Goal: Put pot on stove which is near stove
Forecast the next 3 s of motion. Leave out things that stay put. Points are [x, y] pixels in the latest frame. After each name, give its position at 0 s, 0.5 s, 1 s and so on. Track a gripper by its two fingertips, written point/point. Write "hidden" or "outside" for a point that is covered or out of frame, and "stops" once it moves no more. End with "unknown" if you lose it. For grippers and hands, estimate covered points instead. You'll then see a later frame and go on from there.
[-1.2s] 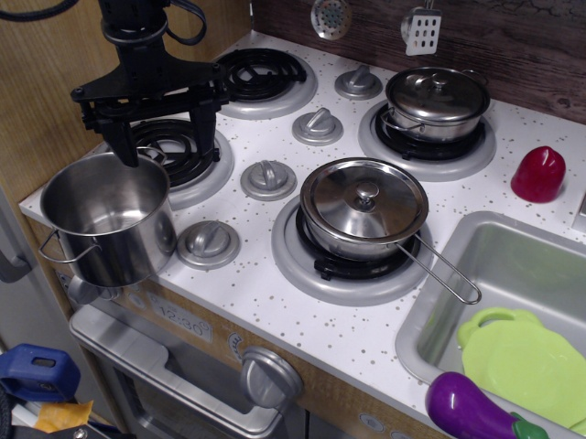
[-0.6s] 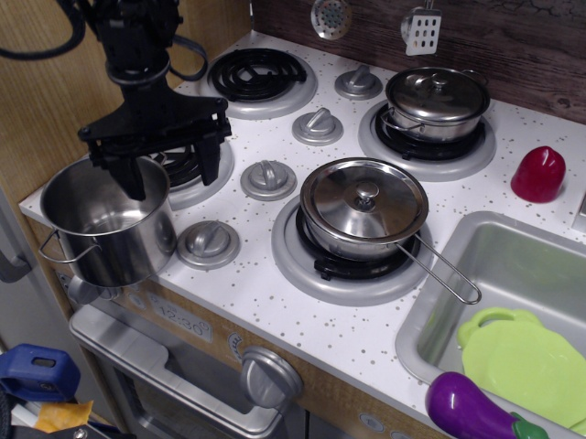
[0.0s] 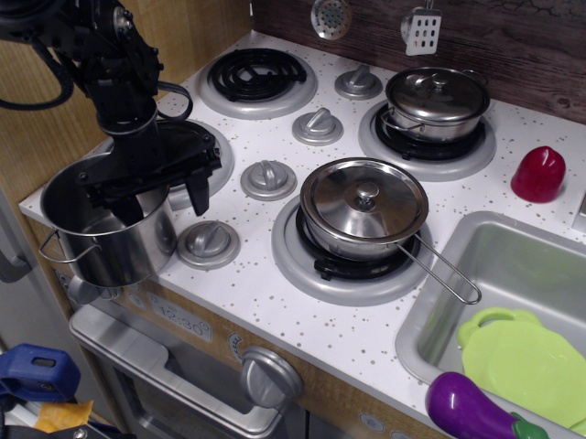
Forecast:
open steel pot: [109, 218] [108, 207] [112, 170] [129, 134] [141, 126] [142, 128] [143, 131]
black robot gripper: [132, 226]/[201, 215] [152, 209]/[183, 206] [170, 173]/[180, 173] [182, 142]/[192, 142] [184, 134]/[203, 132] [172, 134]/[212, 129] [159, 134]/[222, 126]

